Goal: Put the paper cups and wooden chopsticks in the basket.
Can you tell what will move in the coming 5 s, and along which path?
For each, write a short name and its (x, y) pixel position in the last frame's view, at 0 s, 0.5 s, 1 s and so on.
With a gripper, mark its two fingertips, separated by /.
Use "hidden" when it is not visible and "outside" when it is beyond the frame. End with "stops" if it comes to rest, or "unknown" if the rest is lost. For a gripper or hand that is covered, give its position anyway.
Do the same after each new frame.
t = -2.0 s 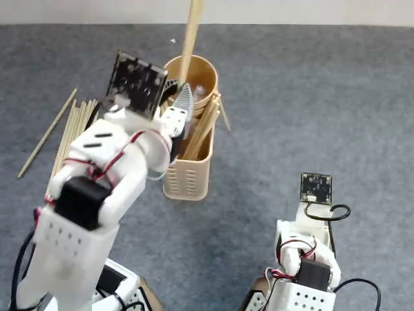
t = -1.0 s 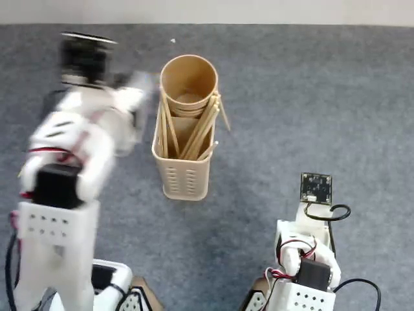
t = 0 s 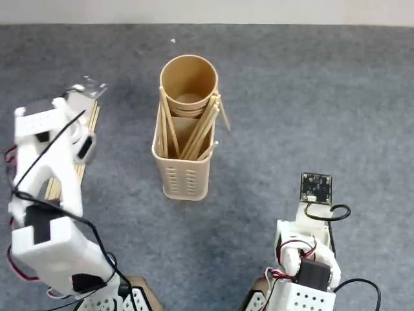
beige plastic basket: (185, 140) (185, 140) (185, 140) (185, 140) (185, 140) (185, 140) (184, 141) (185, 141) (185, 141) (183, 141) (177, 153)
stack of brown paper cups: (189, 87) (189, 87) (189, 87) (189, 87) (189, 87) (188, 87) (186, 88) (189, 87) (189, 87) (196, 93) (213, 130)
wooden chopstick: (171, 126) (171, 126) (171, 126) (171, 126) (171, 126) (170, 127) (169, 128) (171, 126) (170, 126) (168, 122) (173, 149)
wooden chopstick: (86, 157) (86, 156) (85, 157) (90, 147) (123, 91) (159, 61) (179, 75) (169, 134) (172, 200) (202, 237) (216, 253)
wooden chopstick: (224, 113) (224, 113) (224, 113) (224, 113) (224, 113) (223, 113) (222, 113) (224, 113) (224, 113) (225, 118) (222, 149)
wooden chopstick: (198, 130) (198, 130) (198, 130) (198, 130) (198, 130) (198, 130) (195, 132) (198, 130) (198, 130) (194, 133) (185, 172)
wooden chopstick: (202, 135) (202, 135) (202, 135) (202, 135) (202, 135) (202, 135) (200, 137) (202, 135) (202, 135) (197, 140) (182, 179)
wooden chopstick: (202, 156) (202, 156) (202, 156) (202, 156) (202, 156) (201, 156) (199, 158) (202, 156) (202, 156) (191, 161) (171, 192)
small bundle of wooden chopsticks: (199, 134) (199, 134) (199, 134) (199, 134) (199, 134) (198, 134) (196, 136) (199, 134) (198, 134) (194, 138) (183, 176)
left gripper: (63, 136)/(84, 139) (71, 145)/(88, 148) (77, 151)/(90, 154) (88, 141)/(94, 143) (121, 89)/(128, 91) (155, 65)/(164, 65) (175, 81)/(183, 82) (152, 80)/(173, 83) (147, 99)/(168, 102) (144, 123)/(165, 127) (112, 108)/(132, 109)

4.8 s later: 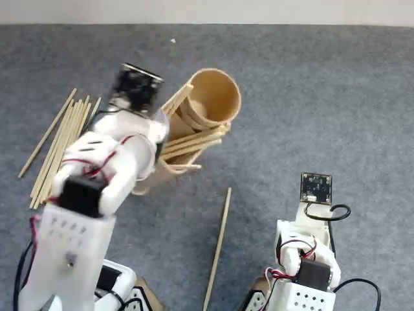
beige plastic basket: (180, 143) (173, 170) (197, 198) (197, 198) (200, 200) (199, 200) (199, 200) (199, 200) (199, 196) (191, 184) (186, 179)
stack of brown paper cups: (208, 101) (221, 174) (255, 220) (255, 220) (257, 221) (257, 221) (257, 221) (257, 221) (257, 214) (251, 191) (246, 180)
wooden chopstick: (166, 115) (184, 200) (237, 249) (237, 249) (238, 247) (238, 247) (238, 247) (238, 247) (240, 241) (228, 222) (220, 212)
wooden chopstick: (217, 251) (216, 255) (217, 260) (218, 260) (220, 254) stops
wooden chopstick: (227, 127) (215, 183) stops
wooden chopstick: (190, 138) (178, 224) (226, 272) (227, 272) (230, 273) (230, 273) (230, 273) (230, 273) (234, 269) (236, 249) (231, 242)
wooden chopstick: (189, 148) (171, 227) (221, 275) (222, 275) (226, 275) (226, 275) (226, 275) (226, 275) (229, 272) (232, 253) (230, 247)
wooden chopstick: (175, 167) (166, 230) (216, 279) (216, 279) (218, 280) (218, 280) (218, 280) (218, 280) (222, 277) (230, 258) (231, 252)
small bundle of wooden chopsticks: (189, 144) (175, 225) (221, 266) (222, 266) (224, 266) (224, 266) (224, 266) (224, 266) (228, 259) (225, 236) (215, 228)
left gripper: (144, 110)/(165, 113) (65, 105)/(83, 102) (83, 129)/(106, 128) (119, 174)/(141, 178) (113, 175)/(135, 179) (110, 149)/(135, 155) (120, 178)/(142, 185) (129, 175)/(151, 184) (130, 179)/(152, 187) (125, 172)/(147, 179) (122, 168)/(143, 175)
right gripper: (289, 236)/(298, 237) (289, 236)/(298, 237) (289, 236)/(298, 237) (289, 236)/(298, 237) (289, 236)/(298, 237) (289, 236)/(298, 237) (289, 236)/(298, 237) (289, 236)/(298, 237) (283, 217)/(292, 216) (267, 189)/(276, 185) (261, 179)/(269, 174)

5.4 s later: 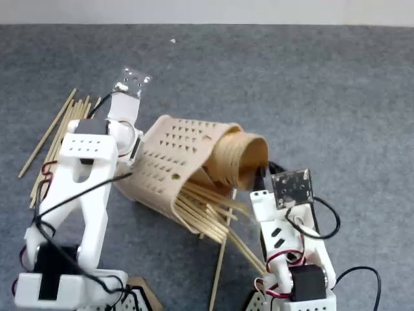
beige plastic basket: (176, 170) (175, 161) stops
stack of brown paper cups: (235, 159) (173, 108) stops
wooden chopstick: (206, 198) (184, 154) (171, 156) (158, 158) stops
wooden chopstick: (225, 227) (246, 224) (254, 219) (263, 215) hidden hidden (275, 181) (275, 102) (219, 67) (220, 87) (193, 111)
wooden chopstick: (229, 236) (238, 235) (246, 230) (254, 225) hidden hidden (273, 184) (274, 104) (218, 69) (219, 88) (194, 113)
small bundle of wooden chopsticks: (197, 215) (177, 176) (168, 179) (158, 181) stops
left gripper: (119, 166)/(140, 171) (119, 172)/(139, 178) (108, 171)/(130, 174) (97, 170)/(120, 170) (100, 178)/(122, 180) stops
right gripper: (260, 167)/(269, 162) (263, 168)/(270, 163) (258, 193)/(271, 185) (252, 217)/(272, 207) (243, 219)/(263, 209) (246, 219)/(252, 216) (272, 176)/(279, 174) (276, 73)/(285, 73) (219, 27)/(232, 28) (219, 60)/(232, 63) (186, 92)/(198, 92)

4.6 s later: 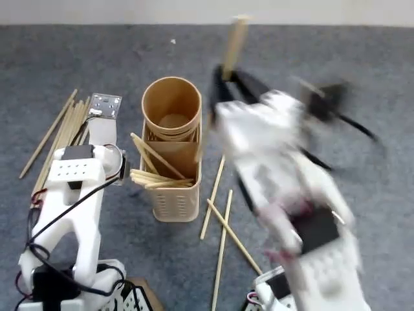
wooden chopstick: (220, 91) (186, 117) (194, 150) stops
wooden chopstick: (219, 92) (188, 119) (196, 152) stops
wooden chopstick: (236, 239) (236, 239) (236, 239) (236, 239) (236, 239) (236, 239) (274, 178) (221, 108) (200, 122) (187, 158) (172, 177)
left gripper: (101, 180)/(123, 182) (101, 180)/(123, 182) (101, 180)/(123, 182) (101, 180)/(123, 182) (101, 180)/(123, 182) (101, 180)/(123, 182) (101, 180)/(123, 182) (101, 180)/(123, 182) (96, 168)/(119, 169) (90, 153)/(115, 153) (99, 121)/(140, 120)
right gripper: (219, 67)/(232, 70) (177, 98)/(190, 97) (209, 157)/(238, 149) (223, 237)/(241, 224) (228, 246)/(245, 233) (234, 243)/(240, 238) (268, 170)/(276, 168) (216, 93)/(228, 91) (196, 89)/(215, 81) (184, 104)/(212, 87) (207, 155)/(234, 142)

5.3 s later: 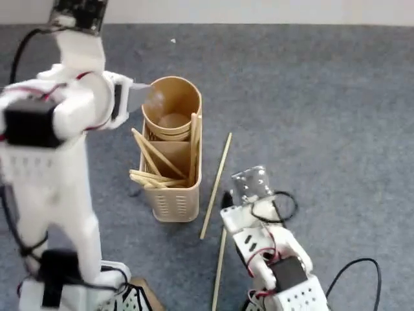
beige plastic basket: (173, 162) (173, 162) (173, 151) (168, 134) (167, 125) (169, 119) stops
stack of brown paper cups: (171, 109) (171, 109) (172, 103) (163, 89) (163, 79) (167, 71) stops
wooden chopstick: (160, 156) (160, 156) (162, 149) (158, 135) (153, 123) (149, 113) stops
wooden chopstick: (193, 150) (193, 150) (193, 141) (187, 124) (176, 116) (165, 110) stops
wooden chopstick: (196, 151) (196, 151) (196, 143) (189, 125) (176, 118) (160, 114) stops
wooden chopstick: (163, 186) (163, 186) (165, 178) (159, 161) (156, 149) (154, 138) stops
small bundle of wooden chopsticks: (158, 181) (158, 181) (160, 172) (155, 156) (154, 143) (154, 131) stops
left gripper: (107, 98)/(159, 97) (135, 108)/(173, 113) (150, 107)/(165, 110) (142, 95)/(153, 98) (129, 79)/(152, 81) (116, 62)/(155, 62) (106, 107)/(138, 107) (96, 153)/(120, 152) (90, 180)/(110, 180) (92, 182)/(112, 181) (94, 183)/(115, 183)
right gripper: (227, 192)/(251, 183) (226, 178)/(249, 170) (226, 175)/(249, 167) (226, 176)/(249, 168) (226, 177)/(248, 168) (226, 177)/(248, 168) (226, 189)/(248, 180) (226, 200)/(247, 191) (225, 219)/(246, 209) (223, 233)/(243, 225) (220, 233)/(238, 227)

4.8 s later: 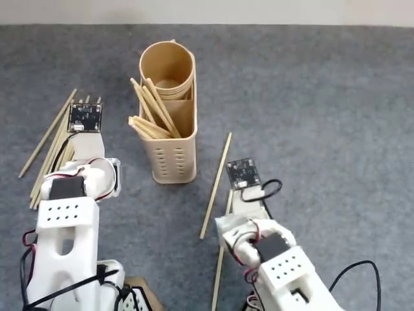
wooden chopstick: (222, 251) (222, 251) (231, 233) (227, 193) (223, 193) (222, 194) (223, 185) (220, 127) (211, 90) (196, 82) (180, 84)
wooden chopstick: (216, 186) (216, 186) (216, 186) (216, 186) (216, 186) (216, 187) (220, 180) (215, 125) (207, 90) (194, 84) (179, 86)
right gripper: (221, 229)/(242, 224) (219, 238)/(233, 233) (226, 221)/(234, 219) (223, 178)/(230, 178) (216, 181)/(230, 181) (209, 182)/(228, 182) (218, 169)/(226, 169) (213, 98)/(224, 99) (205, 57)/(216, 58) (191, 59)/(201, 59) (178, 62)/(192, 59)

